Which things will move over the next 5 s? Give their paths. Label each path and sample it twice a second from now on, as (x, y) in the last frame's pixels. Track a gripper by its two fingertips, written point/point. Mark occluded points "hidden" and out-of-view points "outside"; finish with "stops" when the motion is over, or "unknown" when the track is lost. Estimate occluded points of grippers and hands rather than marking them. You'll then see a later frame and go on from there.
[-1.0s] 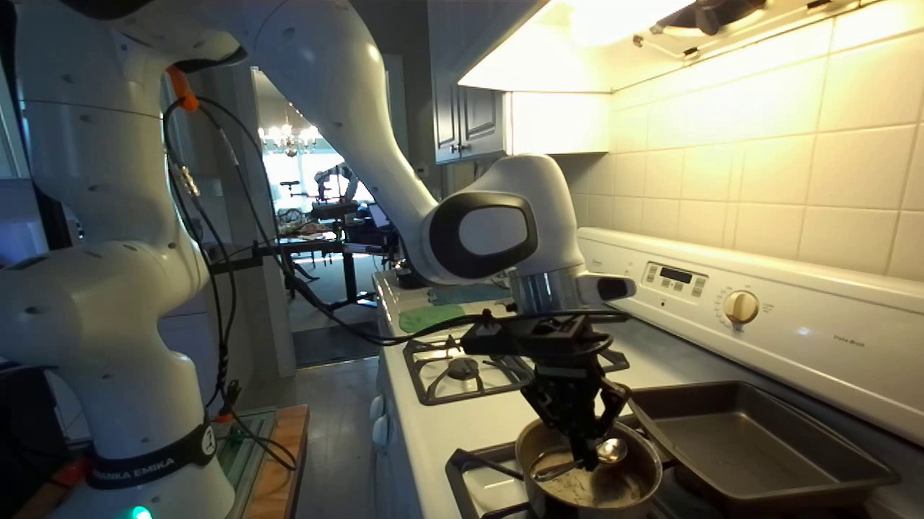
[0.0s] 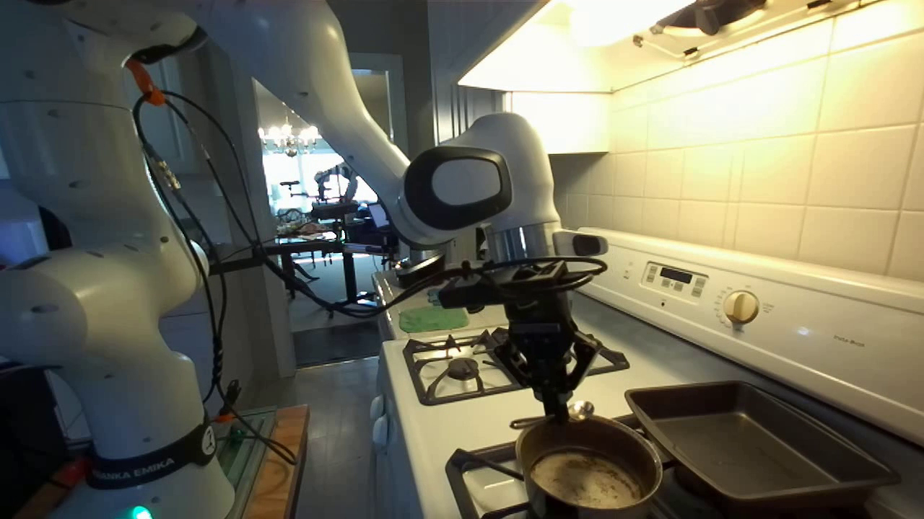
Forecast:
metal spoon: (559, 417) (529, 403) (500, 390) (484, 391) (476, 409) (472, 420) (474, 424) (476, 430) stops
gripper: (562, 422)/(557, 422) (527, 395)/(522, 395) (496, 389)/(493, 389) (484, 392)/(481, 391) (473, 413)/(471, 411) (470, 424)/(468, 422) (473, 427)/(471, 425) (476, 435)/(474, 433) (480, 442)/(470, 435) (487, 438)/(462, 419) (495, 406)/(464, 384)

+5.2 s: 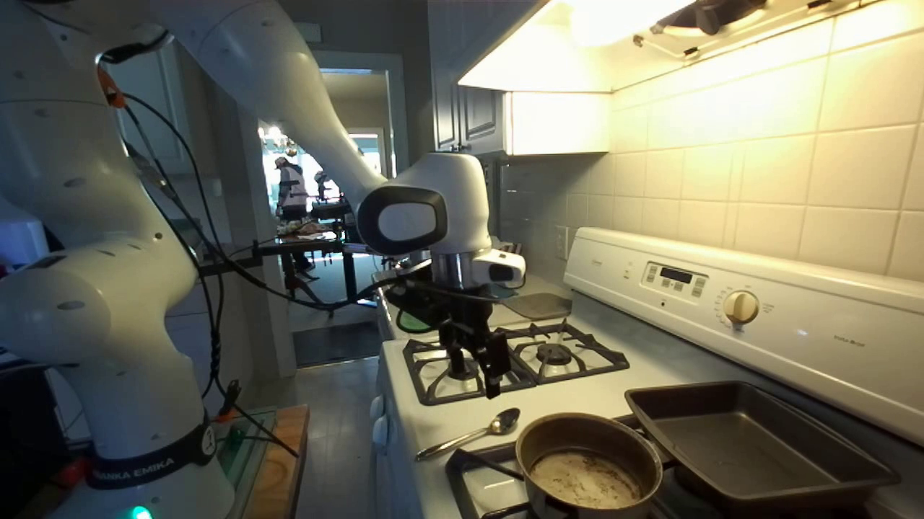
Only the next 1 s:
gripper: (492, 395)/(461, 374) (493, 370)/(459, 351) (498, 359)/(462, 342)

